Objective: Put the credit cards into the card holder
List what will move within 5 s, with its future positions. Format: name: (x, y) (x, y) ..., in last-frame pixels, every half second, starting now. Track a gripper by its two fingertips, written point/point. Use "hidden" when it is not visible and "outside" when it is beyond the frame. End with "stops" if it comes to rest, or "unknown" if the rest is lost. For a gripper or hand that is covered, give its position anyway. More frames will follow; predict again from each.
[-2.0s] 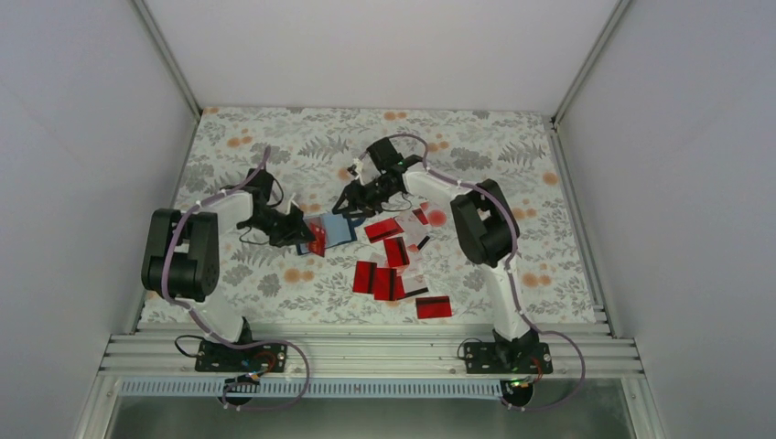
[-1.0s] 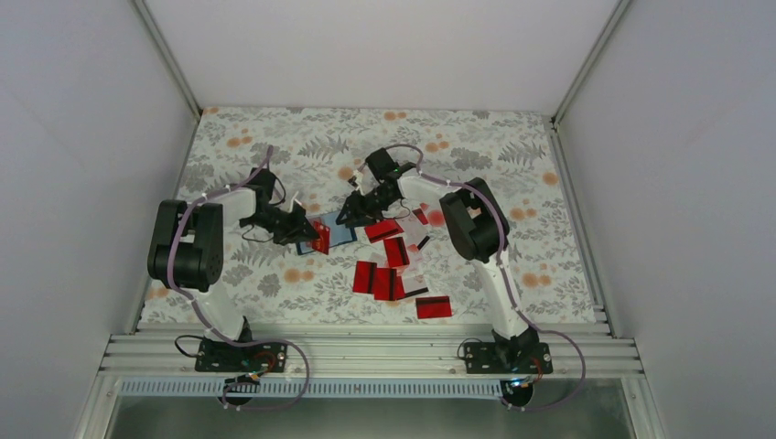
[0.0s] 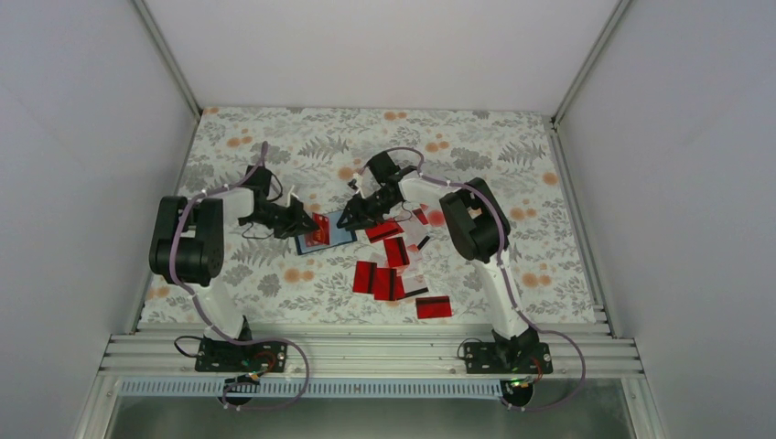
robot's left gripper: (317, 228)/(318, 228) (320, 226)/(320, 226) (321, 227)/(321, 226) (322, 229)/(322, 228) (323, 228)/(323, 228) (326, 228)/(326, 228) (329, 228)/(329, 228) (329, 228)/(329, 228) (328, 230)/(330, 229) stops
robot's right gripper: (339, 227)/(347, 230) (339, 227)/(347, 230) (339, 227)/(347, 230) (339, 227)/(346, 230) (340, 227)/(347, 230) (346, 221)/(354, 223) (356, 230)/(364, 231) (355, 233)/(360, 233) (352, 233)/(357, 234) stops

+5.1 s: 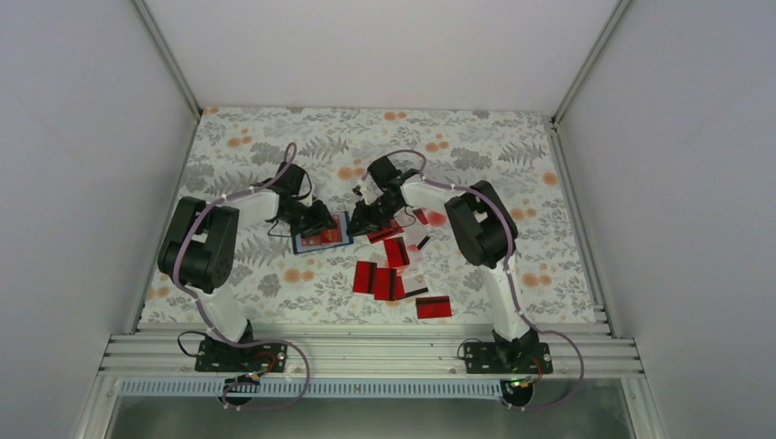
robot's left gripper: (325, 232)/(336, 227) (326, 232)/(337, 226) (325, 231)/(346, 223) (320, 231)/(350, 222) (325, 232)/(346, 226) (327, 232)/(349, 228) (324, 231)/(352, 228) (292, 231)/(319, 226) (285, 234)/(307, 228) (291, 231)/(310, 226) (293, 230)/(311, 225)
robot's right gripper: (347, 234)/(352, 234) (347, 234)/(351, 235) (345, 235)/(350, 236) (346, 235)/(349, 237) (346, 234)/(349, 236) (351, 233)/(355, 234) (355, 224)/(359, 224) (349, 224)/(353, 225) (336, 219)/(340, 220) (342, 231)/(346, 231) (343, 233)/(346, 233)

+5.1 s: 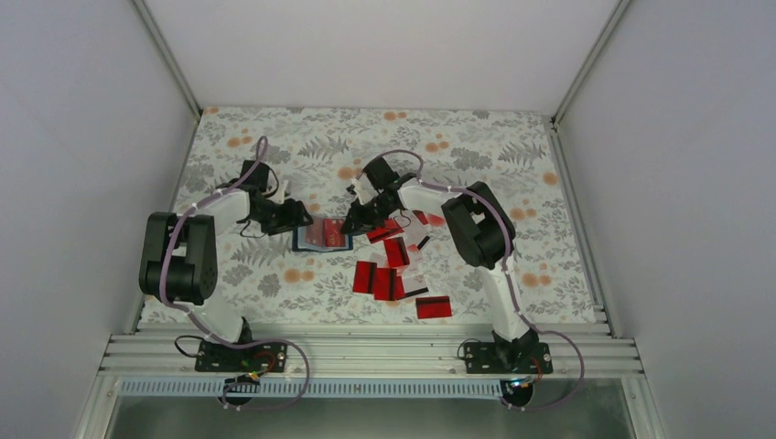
blue card holder: (323, 234) (328, 235) (333, 235) (342, 236) (348, 237) (356, 240) (361, 240) (354, 237) (346, 233) (338, 230) (337, 230)
robot's left gripper: (294, 227)/(313, 221) (306, 223)/(322, 216) (319, 223)/(334, 217) (328, 223)/(342, 218) (335, 224)/(350, 220) (343, 233)/(358, 230) (349, 236)/(366, 232) (354, 232)/(373, 228) (357, 232)/(371, 229) (332, 232)/(335, 231) (332, 231)/(333, 231)
robot's right gripper: (343, 233)/(346, 233) (342, 233)/(345, 233) (342, 233)/(345, 233) (350, 217)/(354, 218) (370, 222)/(374, 222) (381, 232)/(384, 233) (379, 234)/(383, 235) (378, 241)/(382, 242) (373, 243)/(376, 244) (350, 234)/(353, 235) (354, 228)/(357, 228)

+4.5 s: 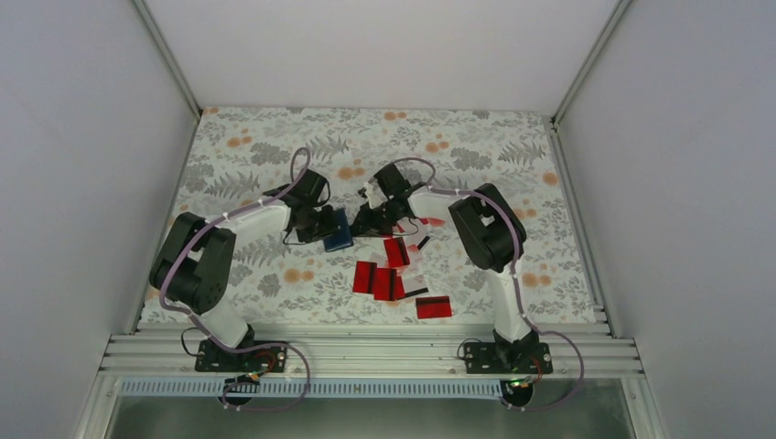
robot's right gripper: (349, 234)/(352, 235) (354, 226)/(358, 227) (371, 212)/(377, 213) (370, 221)/(374, 223) (363, 223)/(367, 225) (357, 223)/(361, 224) (353, 217)/(357, 218) (351, 222)/(355, 224) (347, 221)/(351, 223) (342, 225)/(346, 226) (343, 226)/(346, 227)

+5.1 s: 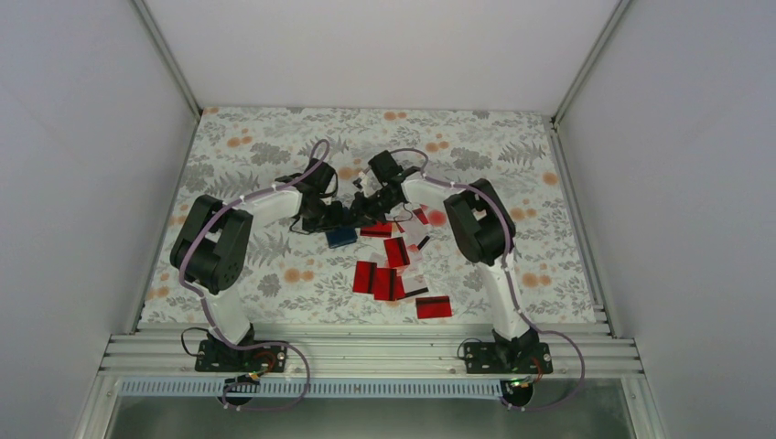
blue card holder: (341, 227) (341, 227) (341, 227) (341, 227) (341, 227) (341, 227) (335, 227) (327, 228) stops
robot's left gripper: (338, 228)/(338, 228) (338, 228)/(338, 228) (339, 228)/(339, 228) (340, 228)/(340, 228) (341, 228)/(341, 228) (340, 227)/(340, 227) (316, 231)/(330, 230) (299, 218)/(314, 217) (286, 206)/(304, 205) (241, 152)/(287, 148) (184, 104)/(243, 101)
robot's right gripper: (343, 226)/(346, 227) (343, 226)/(345, 227) (344, 226)/(345, 227) (343, 226)/(345, 227) (343, 226)/(344, 227) (344, 230)/(346, 231) (335, 235)/(337, 236) (330, 232)/(332, 233) (328, 211)/(330, 212) (345, 137)/(381, 138) (429, 100)/(478, 103)

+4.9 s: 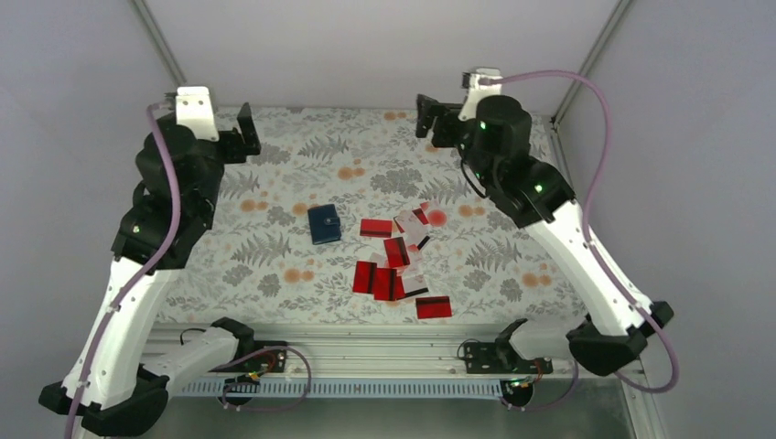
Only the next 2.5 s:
robot's left gripper: (190, 108)/(248, 106) (223, 152)/(270, 155) (227, 197)/(267, 197) (222, 190)/(261, 188) (232, 187)/(271, 189) (233, 187)/(271, 189)
robot's right gripper: (420, 96)/(468, 99) (451, 175)/(497, 170) (477, 207)/(516, 209) (477, 195)/(514, 195) (476, 188)/(512, 186) (475, 188)/(512, 185)

